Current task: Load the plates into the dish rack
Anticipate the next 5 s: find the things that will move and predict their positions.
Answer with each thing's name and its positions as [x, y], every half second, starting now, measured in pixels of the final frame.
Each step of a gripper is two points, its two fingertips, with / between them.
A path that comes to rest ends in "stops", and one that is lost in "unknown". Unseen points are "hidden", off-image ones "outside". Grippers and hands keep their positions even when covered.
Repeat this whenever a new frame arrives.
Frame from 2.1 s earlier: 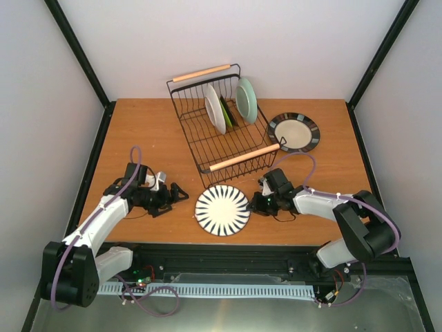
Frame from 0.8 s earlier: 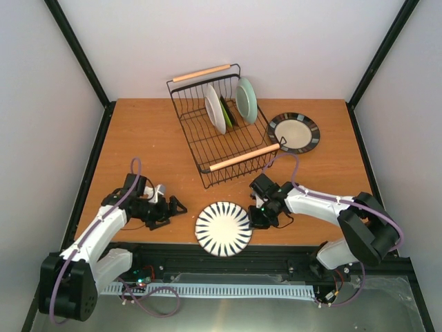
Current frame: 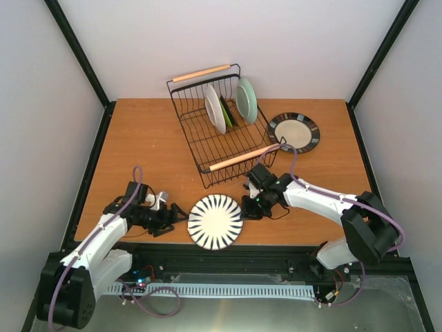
blue-striped white plate: [215, 222] [212, 223] [209, 219] [203, 213] [202, 211] [198, 213] [192, 212] [186, 200] [182, 186] [185, 180] [186, 175]
robot's left gripper: [174, 228]/[189, 218] [174, 230]/[189, 218] [176, 229]/[190, 218] [179, 226]/[189, 215] [185, 217]/[187, 215] [183, 215]/[184, 214] [175, 223]/[177, 222] [169, 201]/[170, 200] [165, 193]/[166, 191] [167, 188]/[168, 186] [168, 182]/[170, 180]
robot's right gripper: [241, 218]/[241, 218] [238, 219]/[239, 220] [236, 217]/[236, 217] [230, 212]/[230, 212] [228, 212]/[228, 212] [226, 213]/[226, 213] [227, 215]/[235, 216] [228, 201]/[236, 196] [208, 215]/[217, 196] [194, 222]/[200, 200] [187, 231]/[192, 209]

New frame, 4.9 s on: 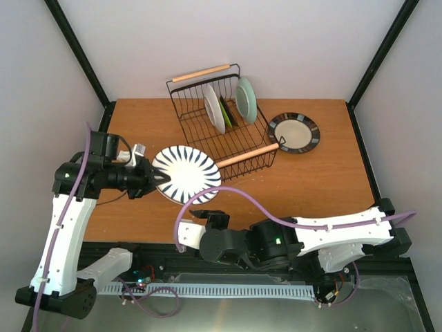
blue-striped white plate: [186, 174] [186, 178] [186, 179] [186, 185] [183, 149] [181, 112] [195, 110] [201, 98] [198, 101] [197, 106] [200, 108]
robot's left gripper: [168, 181]/[170, 179] [168, 185]/[169, 183] [168, 186]/[169, 184] [167, 191]/[169, 189] [156, 166]/[174, 148] [126, 148]/[147, 131] [135, 146]/[154, 131] stops
robot's right gripper: [187, 232]/[192, 210] [187, 215]/[191, 201] [190, 202]/[193, 194] [193, 202]/[193, 200] [189, 191]/[190, 188] [180, 121]/[182, 120] [194, 116]/[196, 115] [198, 102]/[200, 101] [193, 111]/[195, 110] [197, 112]/[198, 112] [199, 113]/[200, 112]

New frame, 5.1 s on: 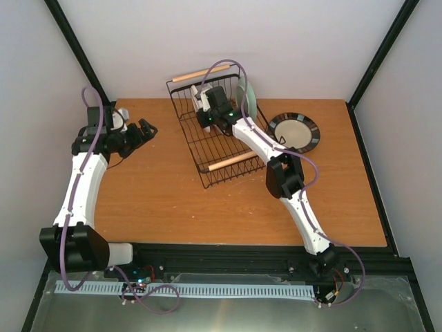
robot's right gripper: [199, 114]/[200, 113] [198, 116]/[200, 115] [195, 118]/[200, 116] [198, 123]/[205, 119] [199, 121]/[208, 116] [210, 107]/[223, 103] [303, 103]/[324, 118] [311, 145]/[318, 165] [303, 145]/[308, 164] [300, 137]/[304, 155] [300, 136]/[303, 152]

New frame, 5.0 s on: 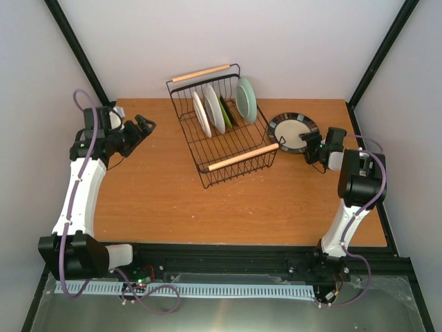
dark-rimmed cream plate: [294, 133] [294, 133] [293, 132] [293, 132] [295, 135] [301, 130] [310, 101] [304, 85] [273, 82] [243, 83] [228, 84]
robot's left gripper: [139, 141]/[155, 124] [138, 140]/[154, 123] [137, 142]/[154, 124] [137, 143]/[154, 126] [137, 143]/[154, 126] [138, 138]/[155, 122] [139, 120]/[156, 105] [164, 105]/[180, 93] [192, 99]/[206, 91] [197, 109]/[210, 102] [199, 105]/[209, 100]
robot's right gripper: [300, 136]/[303, 152] [300, 138]/[303, 151] [301, 144]/[302, 150] [302, 146]/[302, 146] [304, 149]/[304, 150] [309, 144]/[309, 145] [319, 117]/[319, 117] [320, 98]/[321, 99] [290, 97]/[290, 97] [257, 94]/[257, 94] [246, 99]/[246, 99]

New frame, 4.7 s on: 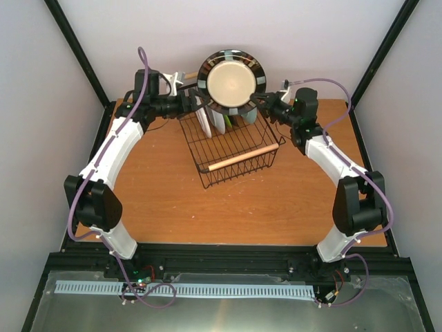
dark-rimmed cream plate: [231, 82] [225, 86] [223, 87] [217, 88] [216, 87] [208, 86] [190, 77] [184, 76] [182, 80] stops
robot's left gripper: [198, 107]/[210, 100] [200, 104]/[207, 100] [199, 102]/[204, 98] [197, 100]/[200, 98] [196, 97]/[197, 96] [187, 95]/[188, 95] [168, 74]/[168, 73] [163, 83]/[164, 83] [162, 85]/[163, 84] stops
robot's right gripper: [251, 96]/[251, 96] [245, 99]/[245, 99] [242, 100]/[242, 100] [238, 101]/[238, 102] [236, 101]/[237, 101] [234, 102]/[237, 107] [244, 97]/[253, 101] [259, 113]/[271, 112] [259, 123]/[270, 122] [267, 125]/[272, 125] [265, 127]/[269, 127]

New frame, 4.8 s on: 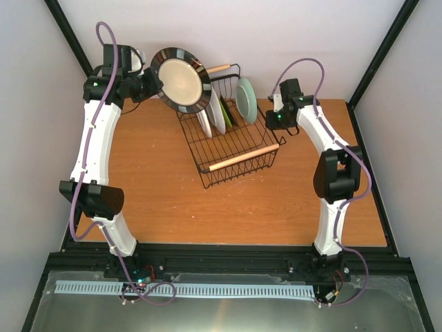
blue-striped white plate: [202, 114] [202, 114] [210, 113] [218, 111] stops
dark-rimmed cream plate: [181, 80] [179, 80] [176, 83] [176, 87] [181, 89] [190, 89] [194, 89] [201, 93] [203, 99] [206, 105] [205, 107]
plain white plate: [215, 109] [215, 109] [224, 111] [231, 111] stops
small lime green plate: [225, 113] [225, 113] [234, 115] [241, 116] stops
small dark red plate: [230, 111] [230, 111] [240, 114] [248, 116] stops
mint green plate: [246, 100] [247, 101] [257, 108] [266, 111] stops
robot's left gripper: [160, 84]/[161, 84] [158, 84]/[159, 83] [156, 87]/[157, 86] [154, 91]/[155, 91] [165, 89]/[166, 89] [174, 86]/[175, 86] [181, 86]/[182, 86] [191, 91]/[192, 91] [194, 97]/[195, 97] [196, 100]/[197, 100] [197, 103]/[198, 103]
robot's right gripper: [266, 126]/[271, 126] [265, 129]/[265, 129] [271, 139]/[271, 139] [270, 144]/[273, 145] [268, 133]/[289, 140] [276, 131]/[301, 138] [281, 132]/[306, 139] stops

